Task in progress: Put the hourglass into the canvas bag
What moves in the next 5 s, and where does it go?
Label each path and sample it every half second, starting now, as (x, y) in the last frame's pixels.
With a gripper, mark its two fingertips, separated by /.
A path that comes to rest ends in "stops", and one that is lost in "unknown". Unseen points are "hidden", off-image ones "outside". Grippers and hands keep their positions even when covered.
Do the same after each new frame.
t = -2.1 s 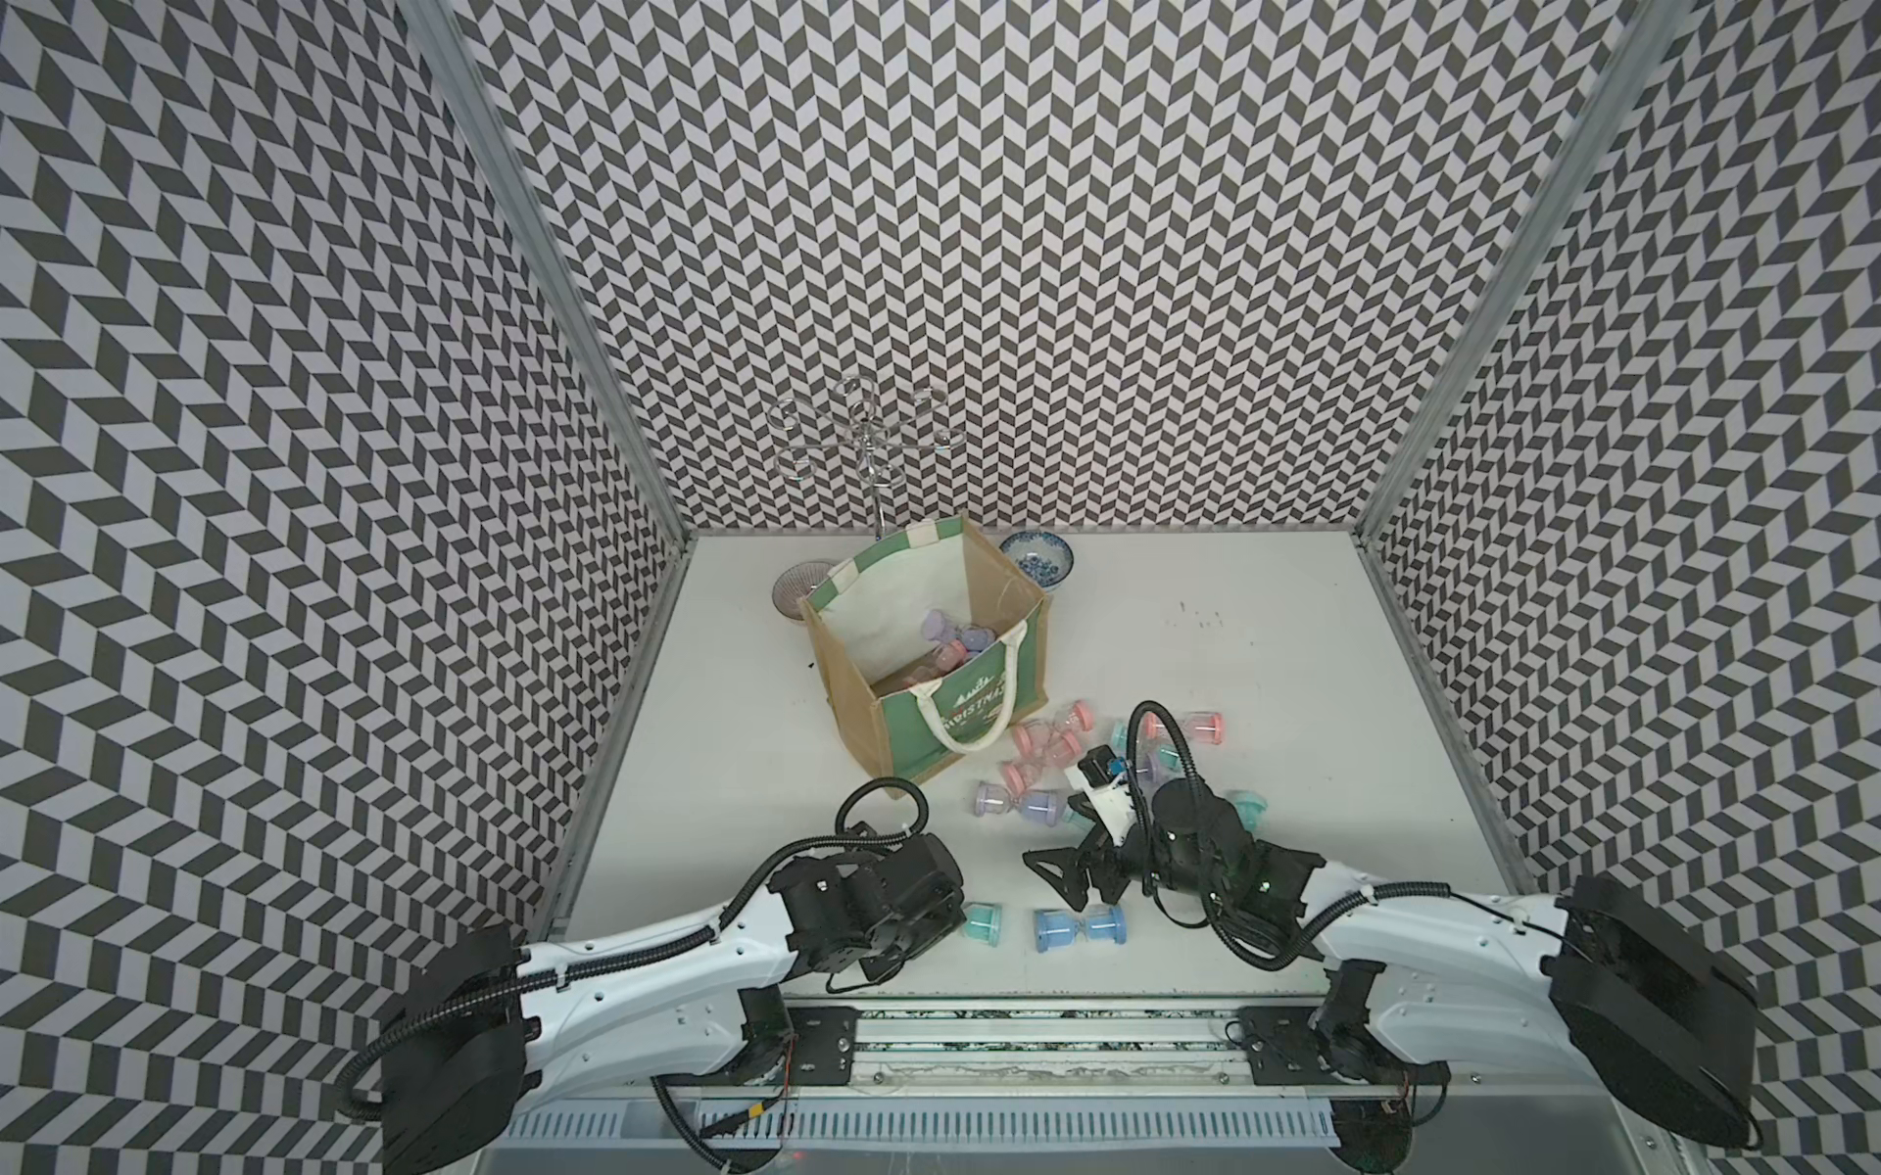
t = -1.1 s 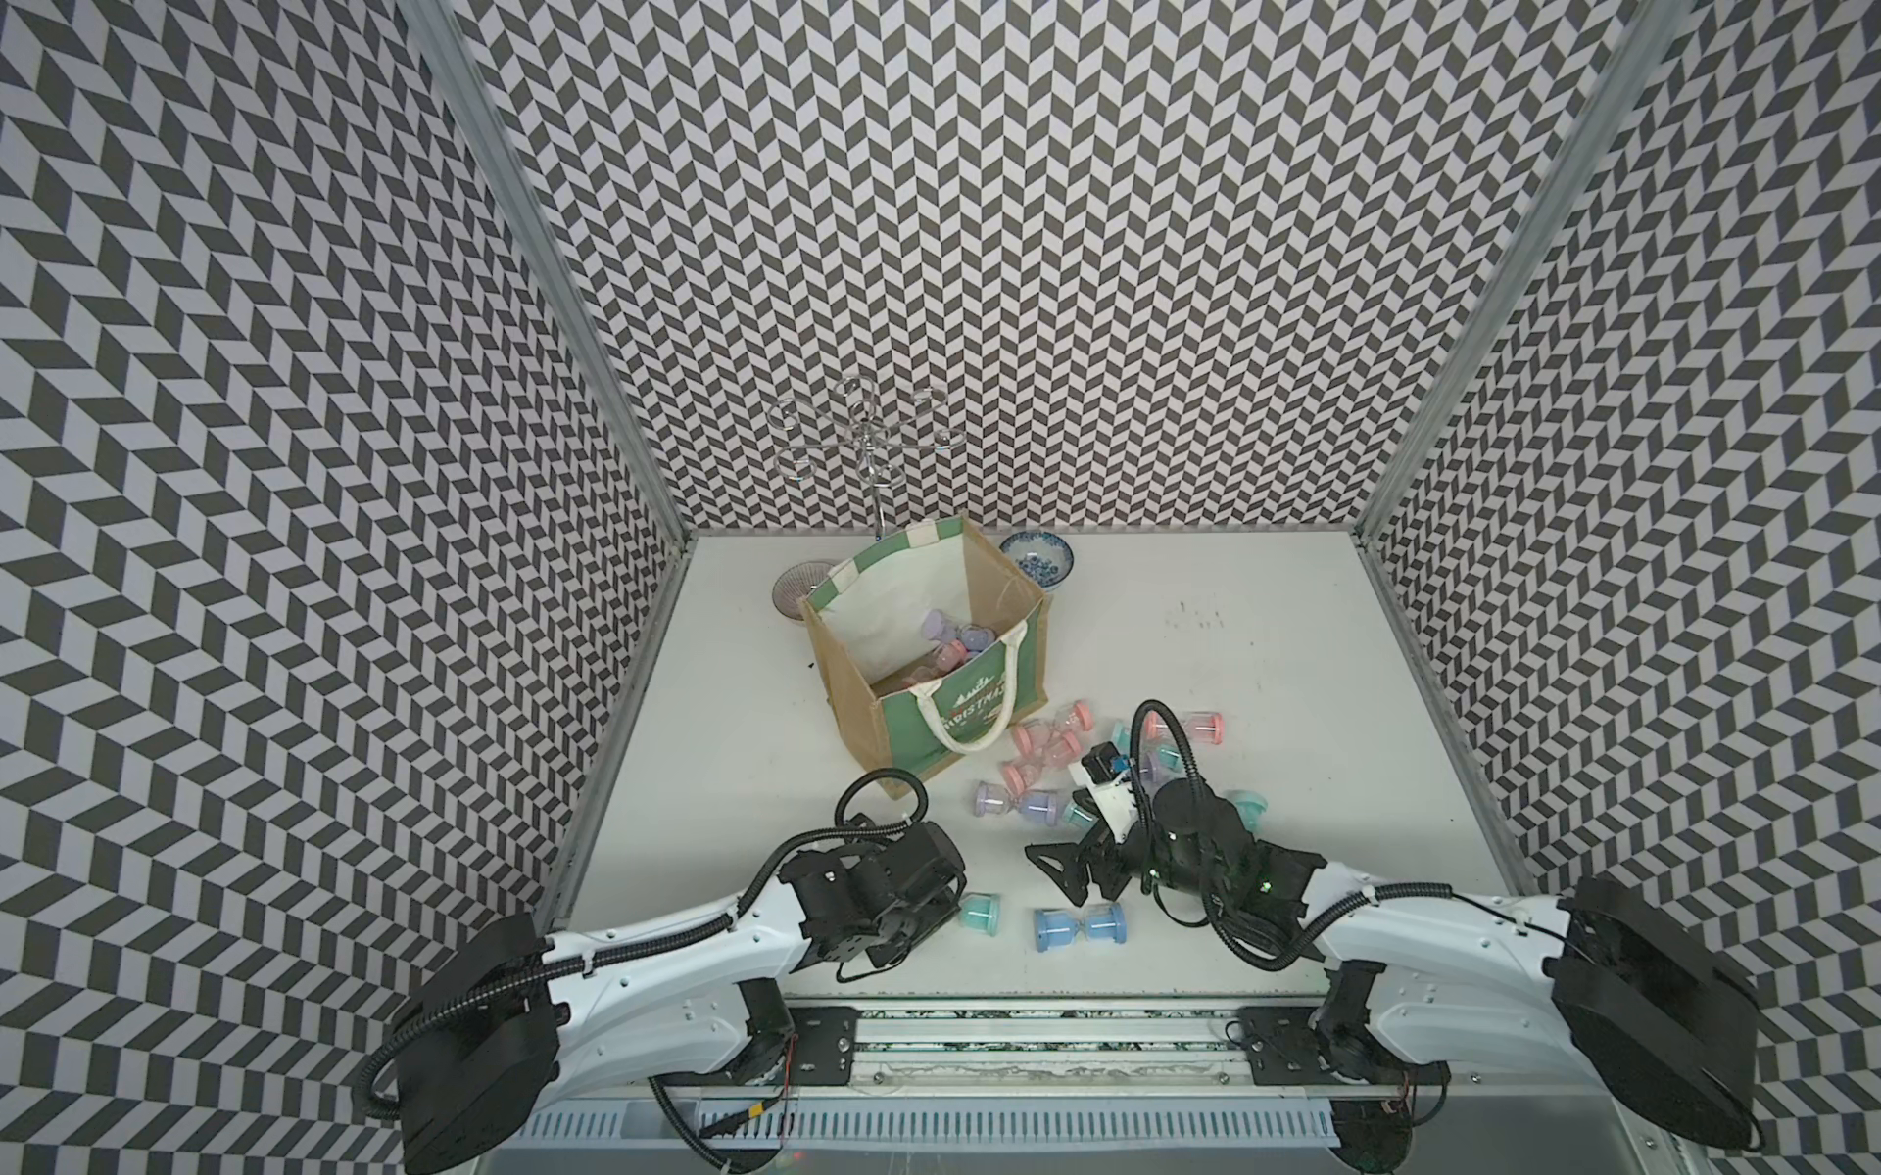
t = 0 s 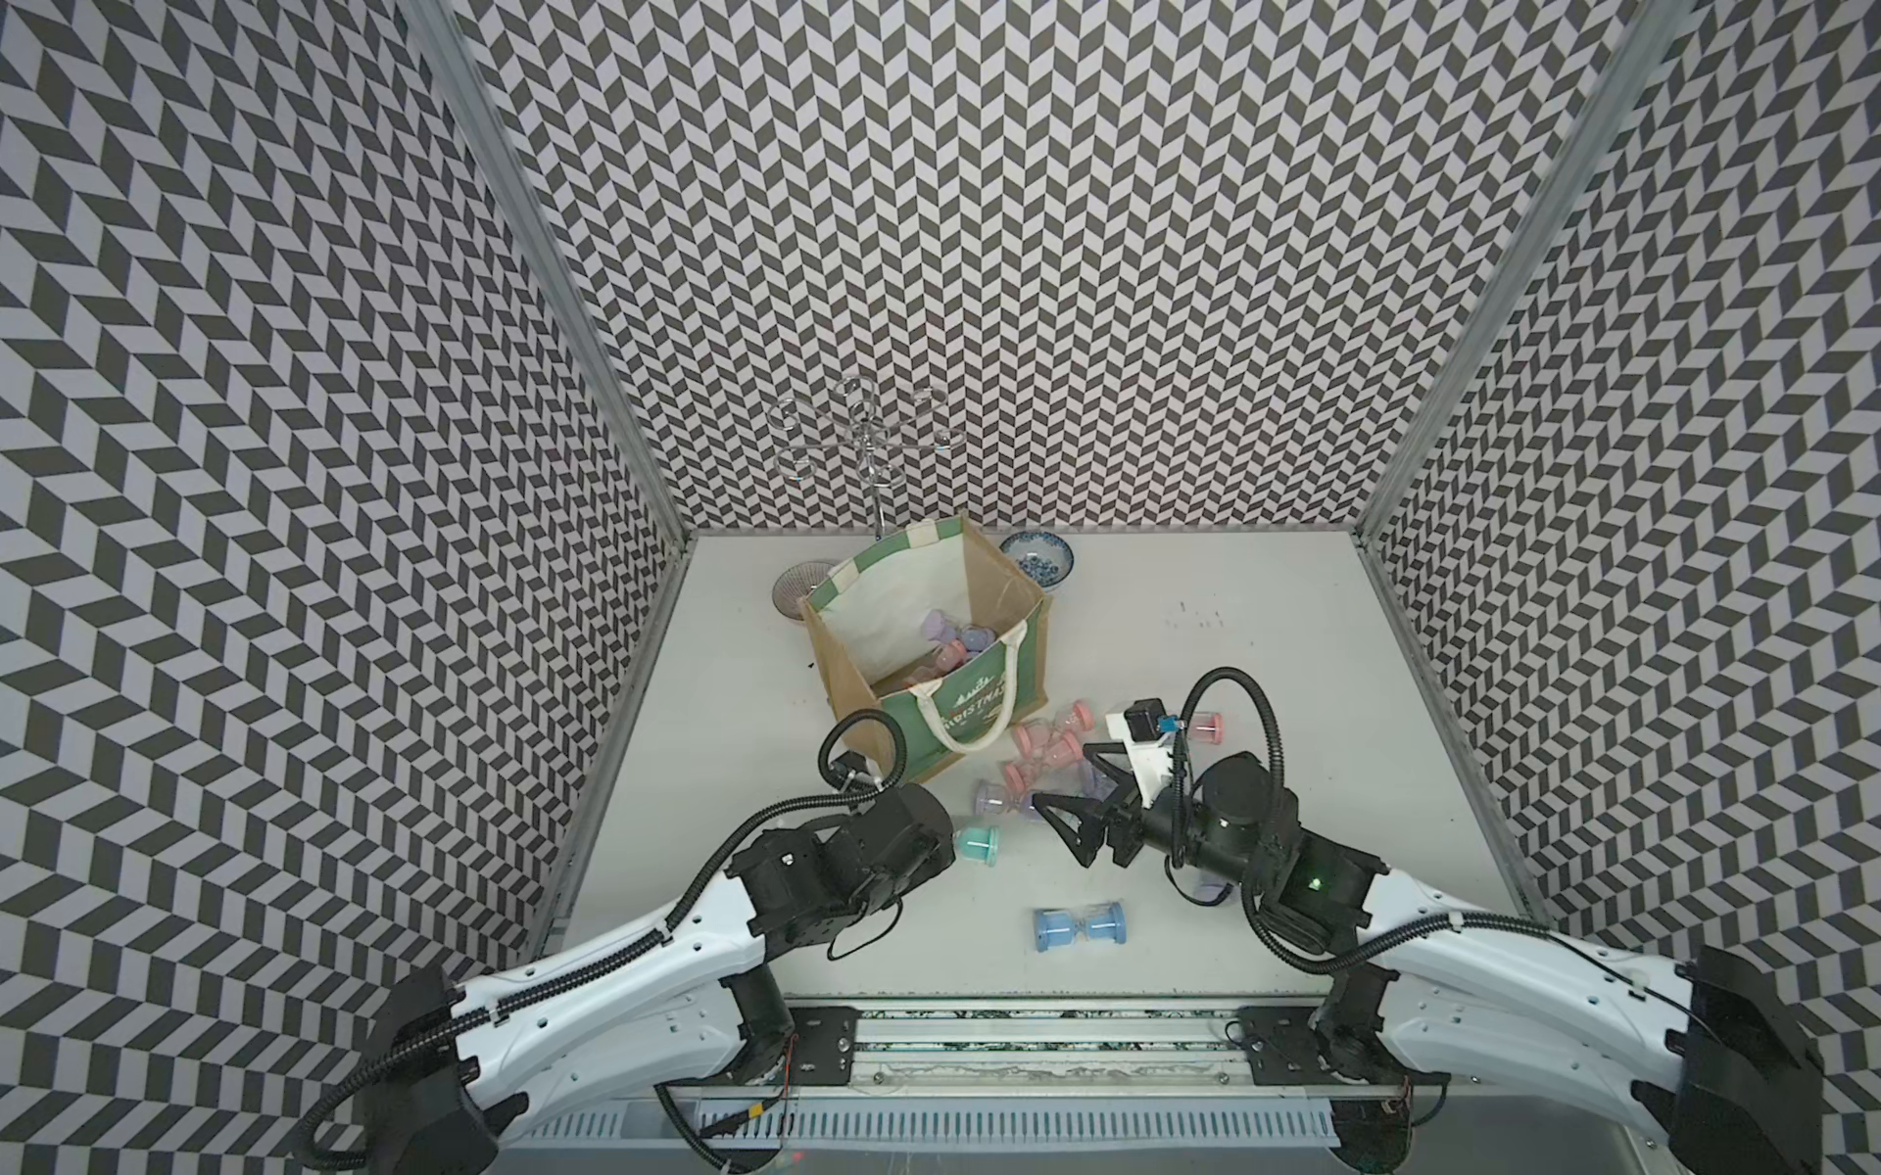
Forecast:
teal hourglass: (952, 840) (952, 740) (940, 623) (948, 621) (955, 620) hidden hidden hidden hidden hidden hidden
robot's left gripper: (913, 849)/(944, 829) (908, 739)/(943, 724) (887, 620)/(925, 606) (891, 592)/(923, 579) (911, 598)/(942, 589) (912, 607)/(951, 598) (901, 588)/(949, 577) (892, 573)/(946, 566) (967, 649)/(1024, 670) (1030, 799)/(1079, 841) (1038, 885)/(1084, 939)
robot's right gripper: (1034, 797)/(1083, 751) (1034, 763)/(1084, 717) (1037, 733)/(1093, 694) (1030, 717)/(1088, 682) (1034, 699)/(1091, 673) (1039, 693)/(1095, 671) (1051, 699)/(1107, 678) (1068, 717)/(1125, 696) (1092, 747)/(1153, 733) (1110, 805)/(1170, 793) (1114, 844)/(1170, 834)

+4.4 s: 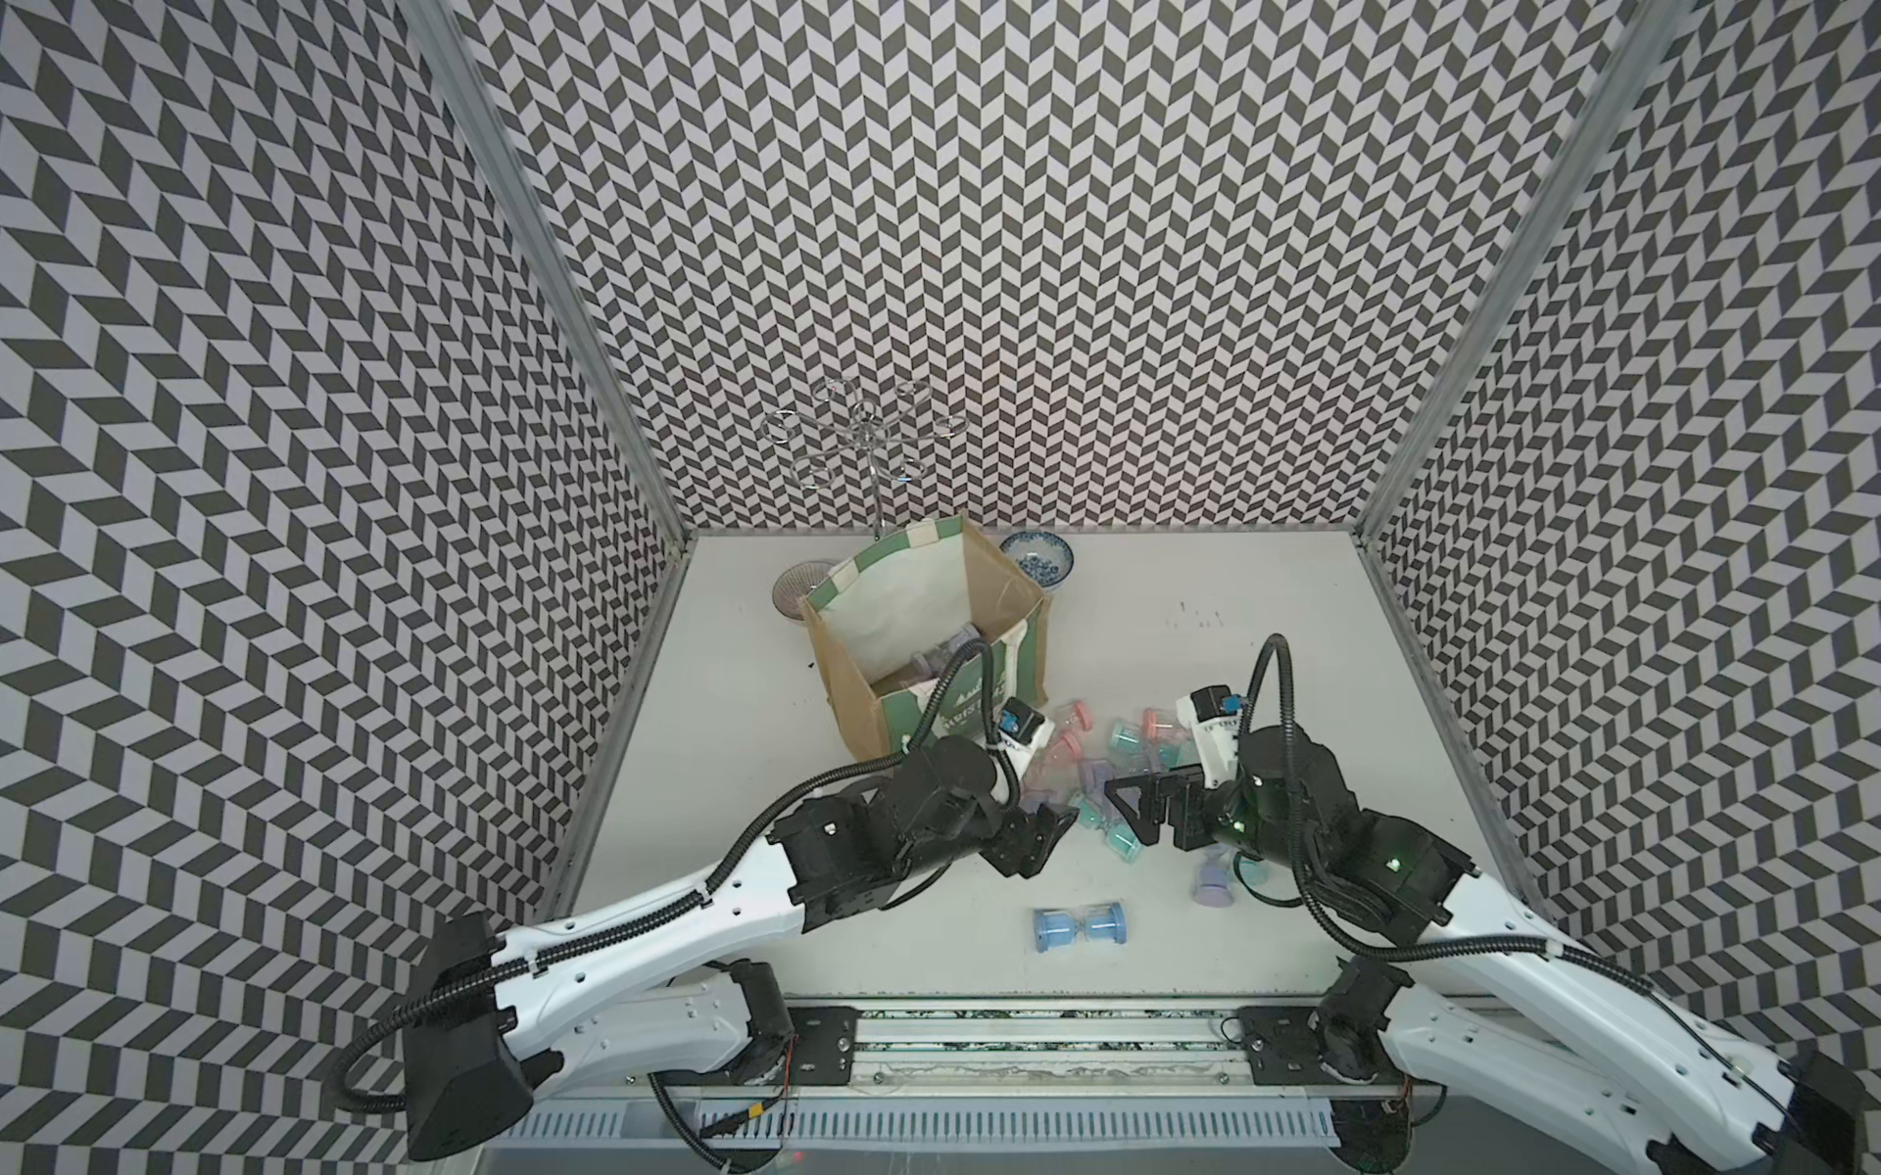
blue hourglass: (1079, 925) (1079, 925) (1079, 925) (1078, 923) (1077, 918) (1076, 914) (1087, 905) (1082, 893) (1052, 814) (1029, 723) hidden
robot's left gripper: (1024, 773)/(1074, 812) (1041, 870)/(1088, 923) (1031, 910)/(1077, 962) (1034, 911)/(1075, 956) (1045, 914)/(1073, 944) (1042, 908)/(1069, 937) (1051, 895)/(1080, 924) (1048, 883)/(1077, 912) (1051, 792)/(1078, 810) (1028, 705)/(1059, 718) (917, 565)/(949, 564)
robot's right gripper: (1107, 786)/(1169, 775) (1114, 841)/(1170, 830) (1114, 847)/(1169, 839) (1113, 843)/(1167, 835) (1114, 841)/(1168, 834) (1107, 838)/(1156, 827) (1101, 840)/(1146, 823) (1099, 830)/(1145, 812) (1092, 747)/(1146, 729) (1101, 702)/(1156, 686) (1071, 696)/(1118, 672)

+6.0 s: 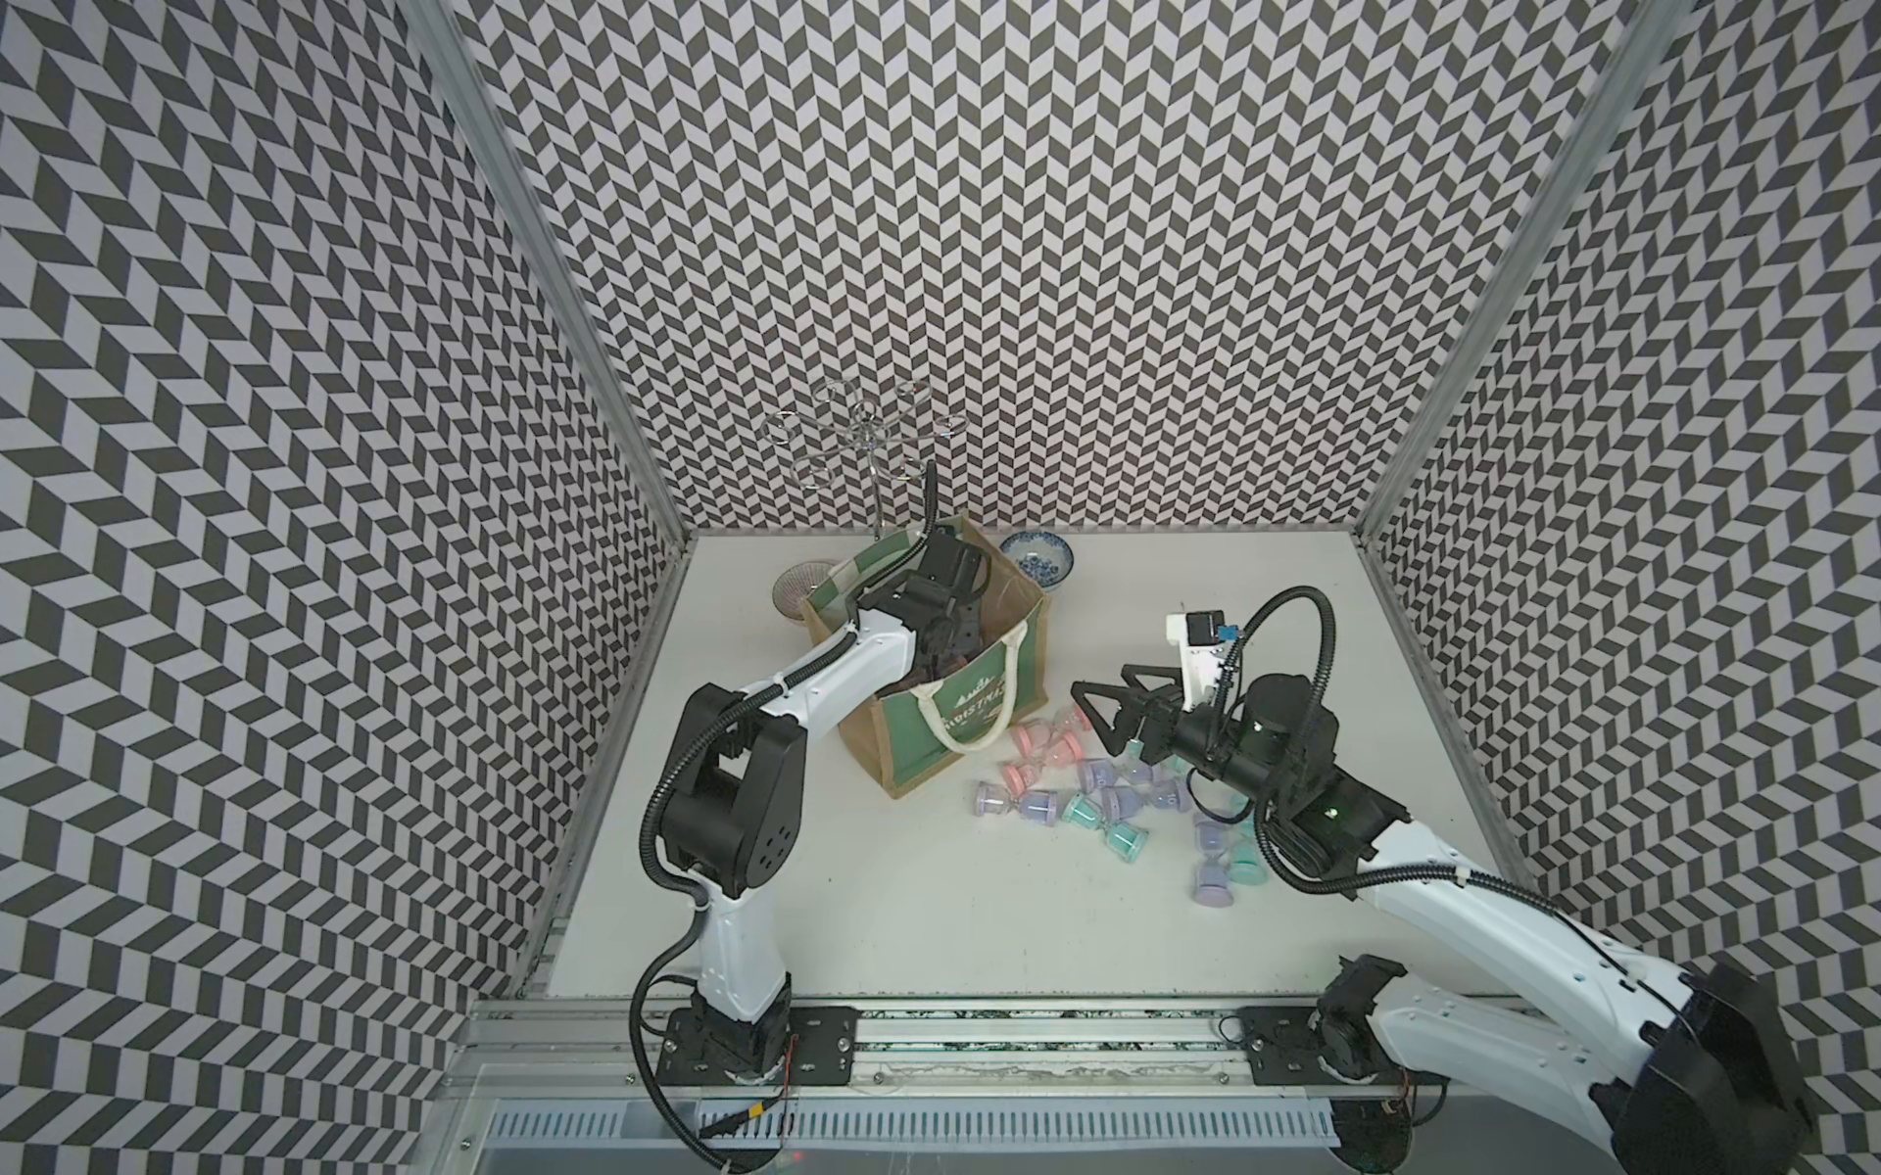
purple hourglass: (1017, 802) (1017, 802) (1017, 802) (1017, 802) (1017, 802) (1017, 802) (1018, 805) (1026, 818) (1033, 832) stops
robot's left gripper: (930, 614)/(960, 615) (929, 607)/(972, 607) (919, 568)/(970, 566) (971, 603)/(1028, 615) (1019, 730)/(1072, 756) (1012, 771)/(1064, 800) (994, 767)/(1049, 799) (994, 776)/(1048, 808) (1005, 827)/(1051, 860) stops
robot's right gripper: (1075, 686)/(1122, 670) (1081, 684)/(1127, 671) (1090, 688)/(1133, 672) (1098, 730)/(1144, 715) (1107, 775)/(1153, 766) (1114, 788)/(1162, 782) stops

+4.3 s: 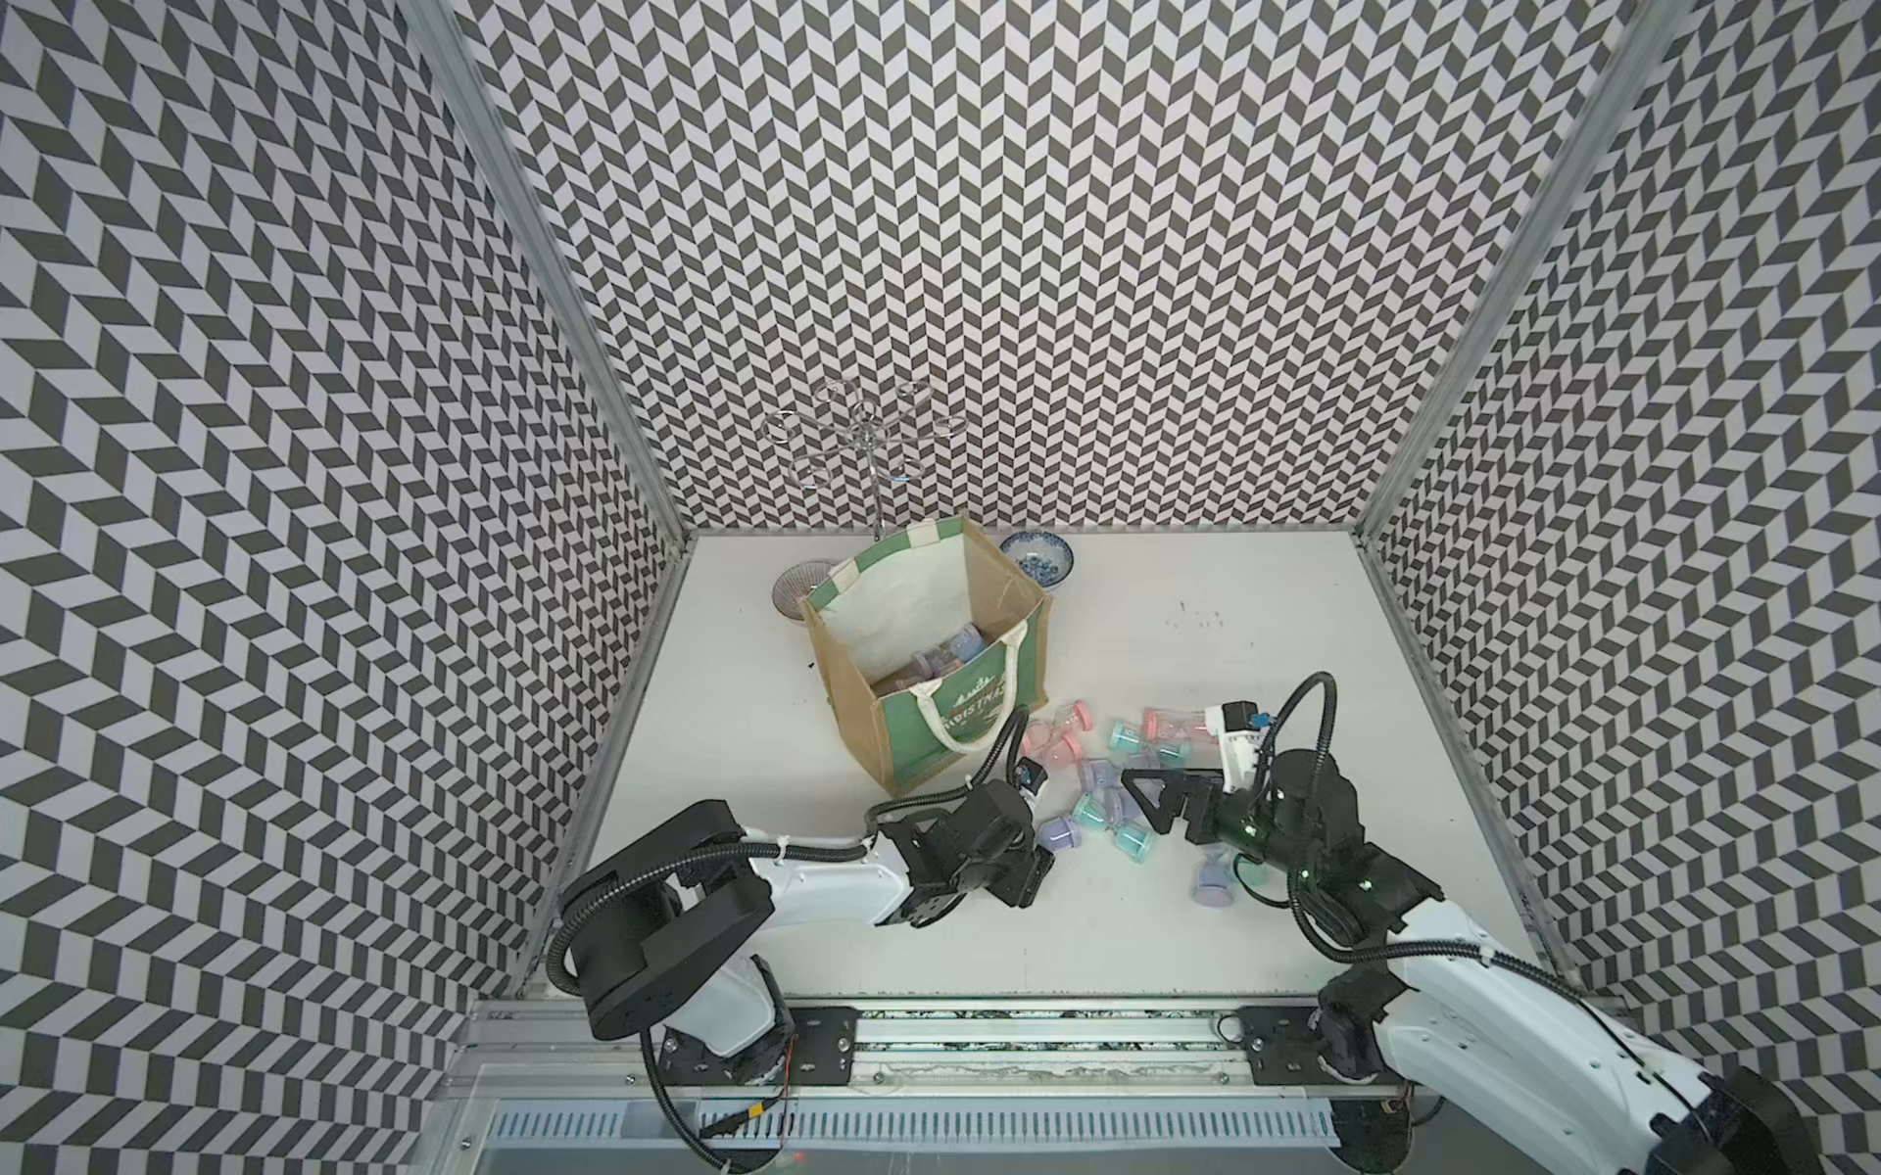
purple hourglass: (1038, 840) (1038, 840) (1038, 840) (1033, 840) (1019, 841) (1015, 812) (1033, 736) (1006, 656) (960, 595) (957, 616) (961, 639)
robot's left gripper: (1009, 836)/(1051, 864) (1009, 838)/(1048, 862) (1003, 845)/(1039, 865) (1001, 850)/(1030, 867) (1003, 827)/(1030, 841) (1012, 797)/(1039, 808) (1035, 714)/(1062, 724) (977, 602)/(1004, 602) (926, 565)/(947, 555) (938, 591)/(956, 579) (943, 612)/(964, 599)
robot's right gripper: (1124, 775)/(1171, 774) (1125, 781)/(1172, 781) (1125, 778)/(1171, 778) (1126, 775)/(1172, 776) (1121, 776)/(1163, 773) (1118, 766)/(1156, 760) (1116, 741)/(1148, 730) (1104, 715)/(1129, 699) (1078, 700)/(1100, 681) stops

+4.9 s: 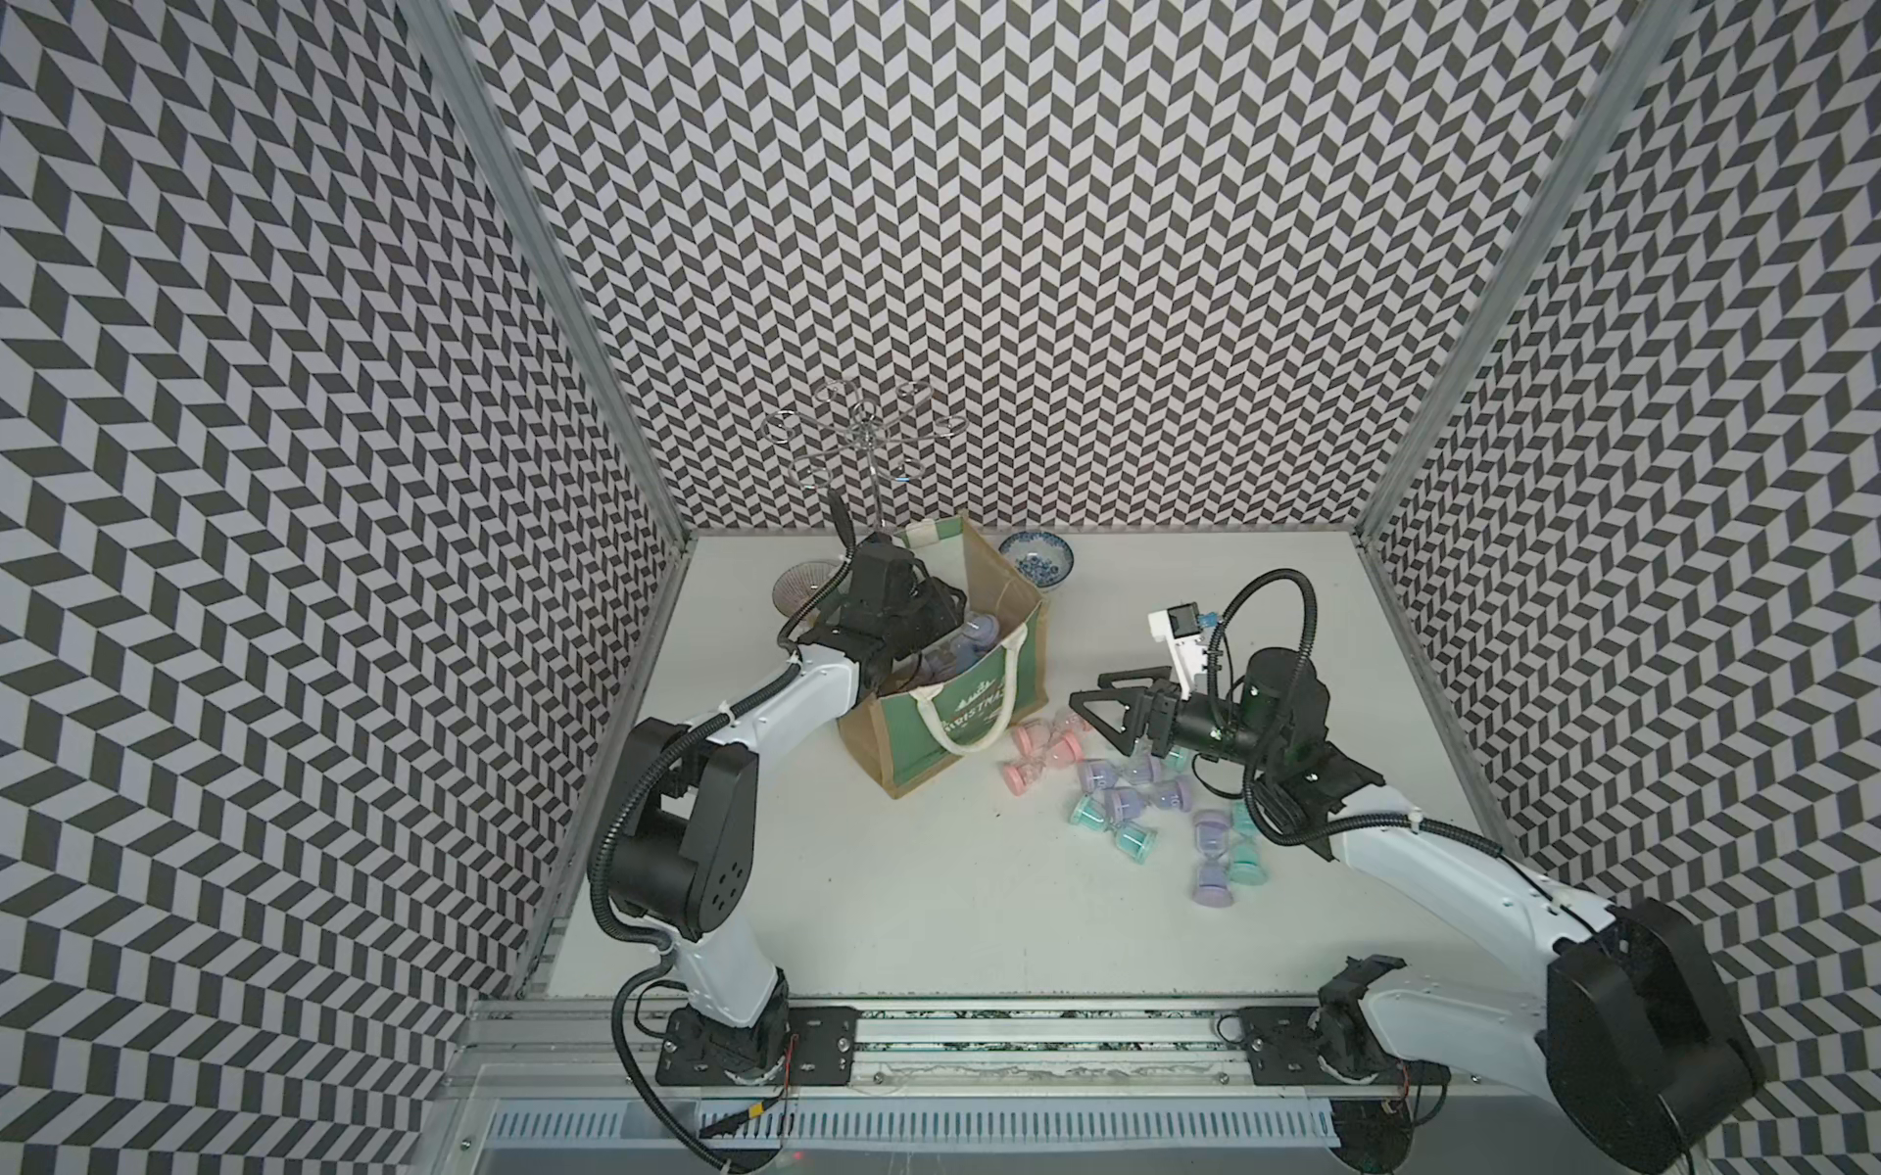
robot's left gripper: (945, 609)/(963, 597) (936, 617)/(970, 596) (917, 584)/(960, 561) (941, 568)/(1001, 561) (989, 660)/(1052, 682) (1016, 751)/(1063, 782) (1008, 764)/(1055, 792) (1003, 760)/(1050, 786) (1018, 775)/(1054, 796) stops
robot's right gripper: (1071, 699)/(1098, 680) (1072, 697)/(1102, 679) (1079, 689)/(1112, 673) (1104, 691)/(1141, 677) (1112, 743)/(1152, 735) (1112, 779)/(1152, 772) (1119, 767)/(1161, 762) (1122, 761)/(1164, 756) stops

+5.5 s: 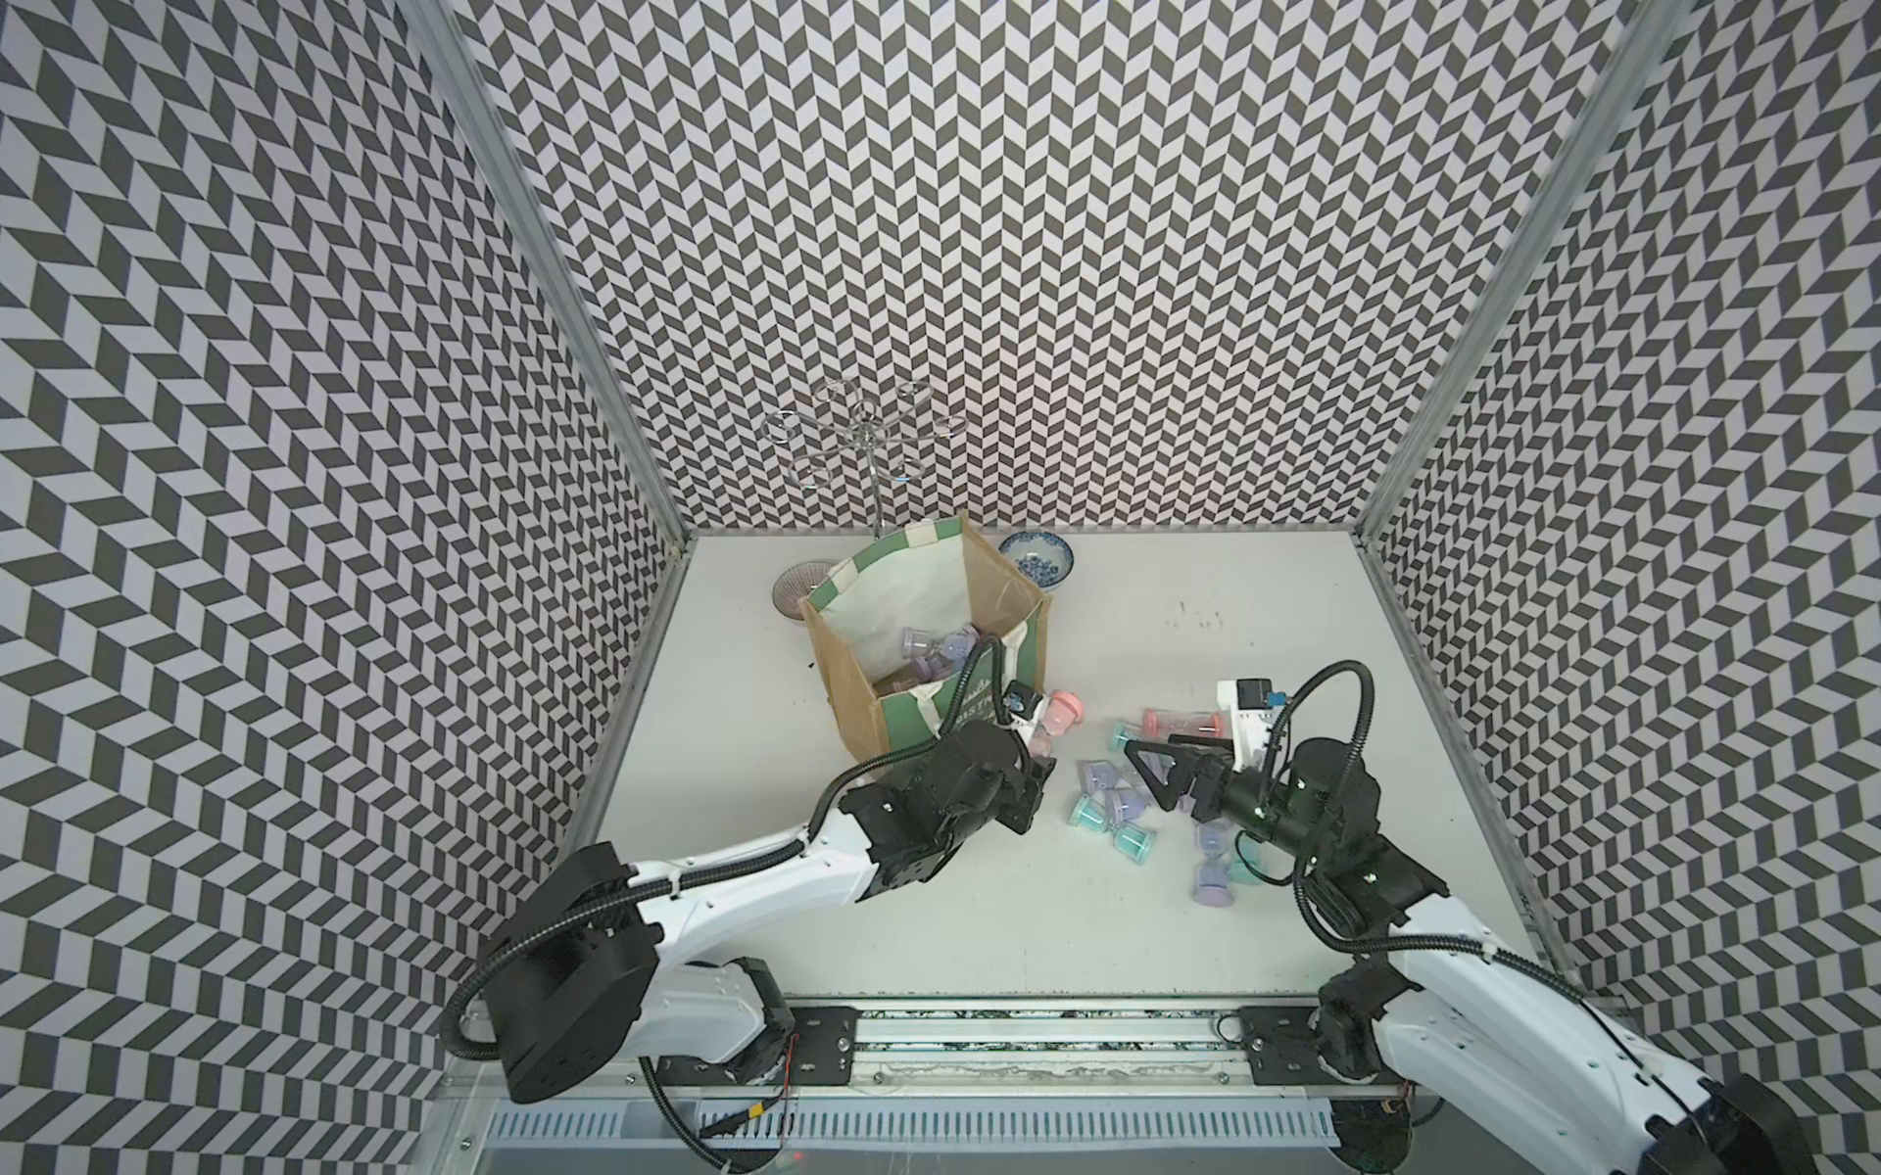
pink hourglass: (1049, 731) (1042, 678) (1005, 603) (952, 572) (931, 585) hidden (917, 649) (914, 649) hidden (914, 649) (914, 649)
robot's left gripper: (1027, 749)/(1050, 762) (1023, 703)/(1049, 715) (992, 627)/(1020, 634) (926, 599)/(953, 600) (915, 613)/(939, 613) (909, 629)/(942, 629) (903, 612)/(946, 611) (901, 582)/(948, 581) (967, 598)/(1020, 614) (1038, 660)/(1088, 689) (1041, 702)/(1085, 731)
robot's right gripper: (1128, 745)/(1168, 740) (1118, 742)/(1151, 727) (1099, 717)/(1129, 691) (1082, 697)/(1111, 663) (1076, 697)/(1105, 662) (1075, 696)/(1106, 662) (1078, 689)/(1112, 657) (1090, 681)/(1127, 659) (1116, 685)/(1159, 675) (1144, 712)/(1195, 715) (1157, 718)/(1208, 727)

